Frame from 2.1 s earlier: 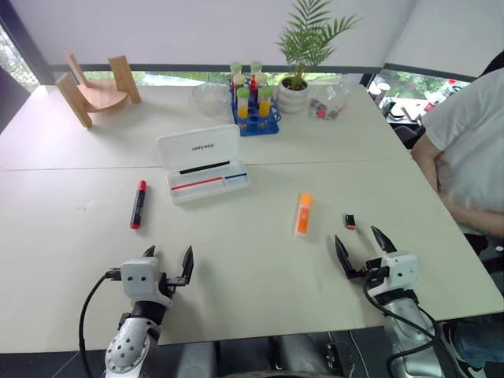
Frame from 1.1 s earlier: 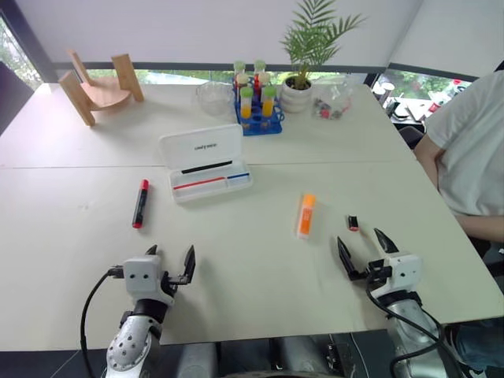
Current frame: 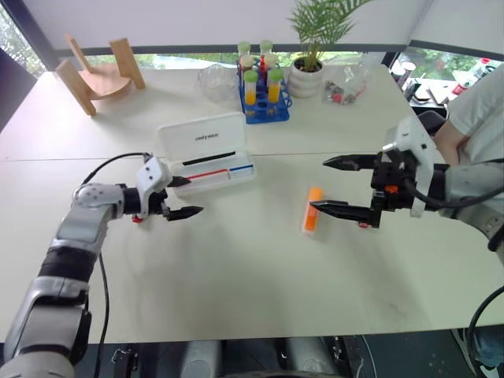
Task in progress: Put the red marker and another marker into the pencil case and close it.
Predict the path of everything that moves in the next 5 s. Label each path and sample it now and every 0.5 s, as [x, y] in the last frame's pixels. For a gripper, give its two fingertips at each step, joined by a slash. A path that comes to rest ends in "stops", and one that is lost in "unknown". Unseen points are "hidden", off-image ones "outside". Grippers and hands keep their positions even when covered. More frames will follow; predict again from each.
translucent white pencil case: [205, 161] [208, 164] [221, 175] [240, 206] stops
red-capped black marker: [140, 201] [140, 201] [140, 201] [140, 201] [140, 201] [140, 200] [144, 194] [179, 187] [241, 204] [240, 214] [238, 211]
left gripper: [191, 181]/[204, 209] [204, 189]/[211, 208] [211, 208]/[213, 213] [220, 235]/[222, 247] [197, 216]/[202, 249] [127, 181]/[153, 195] [142, 187]/[156, 189] [187, 182]/[193, 188] [250, 198]/[251, 208] [246, 195]/[242, 219] [214, 184]/[223, 220]
right gripper: [310, 203]/[323, 164] [308, 199]/[323, 160] [313, 193]/[330, 154] [315, 193]/[332, 154] [313, 195]/[328, 157] [307, 192]/[321, 155] [309, 192]/[324, 155] [327, 202]/[343, 166] [330, 208]/[347, 172] [331, 207]/[351, 171] [338, 194]/[359, 164]

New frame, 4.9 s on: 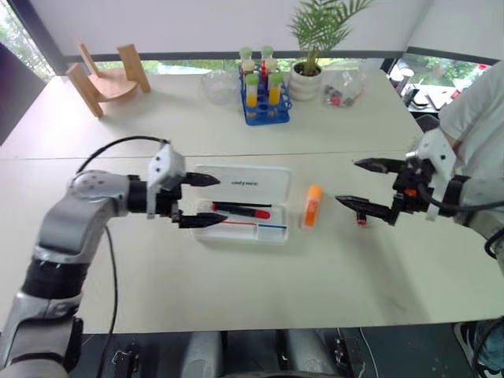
orange highlighter: [308, 210] [308, 210] [308, 210] [296, 213] [265, 221] [234, 229] [219, 232] stops
small black and red eraser: [358, 218] [358, 218] hidden hidden hidden hidden hidden [358, 218] [358, 218] [358, 218] [311, 187]
left gripper: [220, 182]/[228, 217] [197, 187]/[210, 224] [190, 185]/[206, 221] [182, 184]/[201, 219] [175, 184]/[193, 219] [168, 185]/[185, 219] [164, 184]/[182, 218] [166, 182]/[185, 215] [177, 180]/[196, 213] stops
right gripper: [335, 197]/[354, 163] [332, 194]/[355, 169] [305, 206]/[322, 175] [282, 214]/[295, 185] [256, 225]/[264, 202] [229, 236]/[232, 219] [215, 244]/[213, 219] [235, 240]/[233, 201] [342, 191]/[372, 164] [343, 213]/[358, 210] [304, 187]/[306, 183]

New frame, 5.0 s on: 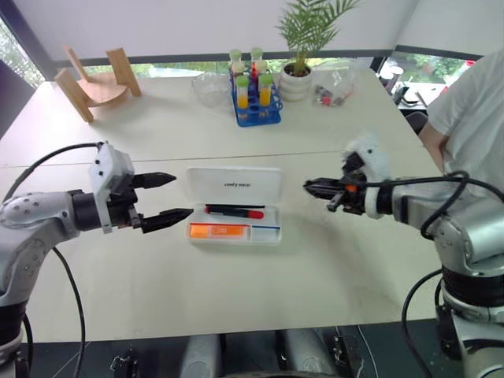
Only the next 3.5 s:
translucent white pencil case: [239, 205] [239, 205] [239, 205] [239, 205] [238, 214] [238, 221] stops
small black and red eraser: [311, 187] [282, 211] [273, 220] [264, 229] [264, 229] [264, 229] hidden hidden
left gripper: [176, 178]/[194, 210] [172, 163]/[189, 189] [168, 144]/[186, 164] [164, 126]/[183, 139] [194, 166]/[203, 173] [218, 203]/[220, 206] [209, 211]/[211, 214] [184, 206]/[186, 209]
right gripper: [304, 187]/[306, 183] [281, 208]/[285, 195] [280, 213]/[286, 187] [280, 217]/[287, 180] [295, 212]/[309, 177] [303, 214]/[320, 180] [310, 227]/[325, 196] [318, 231]/[334, 202]

